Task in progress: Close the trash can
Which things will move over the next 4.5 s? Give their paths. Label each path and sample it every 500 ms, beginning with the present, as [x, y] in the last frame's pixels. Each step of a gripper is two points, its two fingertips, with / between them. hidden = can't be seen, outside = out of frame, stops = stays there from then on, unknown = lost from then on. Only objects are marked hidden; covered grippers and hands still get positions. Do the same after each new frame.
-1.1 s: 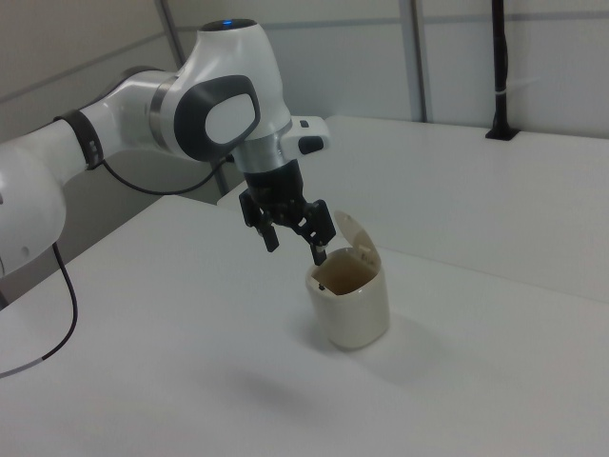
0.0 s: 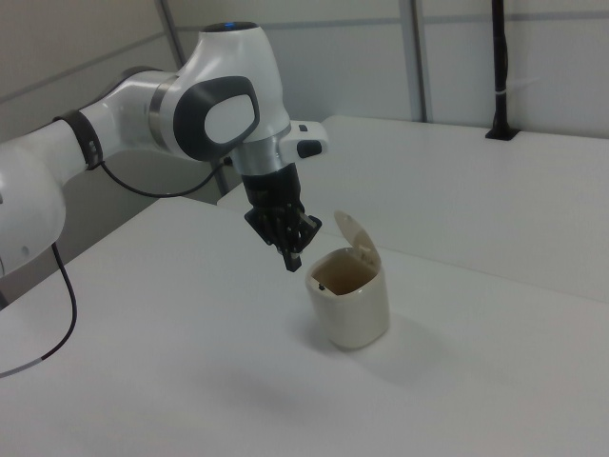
cream trash can lid: [358, 240] [358, 240] [358, 240] [357, 242] [353, 253] [349, 263] [347, 269] stops
gripper: [297, 268]/[296, 268] [322, 212]/[321, 212] [360, 203]/[360, 202] [356, 216]/[356, 216] [330, 256]/[330, 256] [319, 283]/[318, 283] [325, 280]/[322, 279] [330, 282]/[317, 277] [339, 282]/[305, 270] [341, 281]/[304, 268]

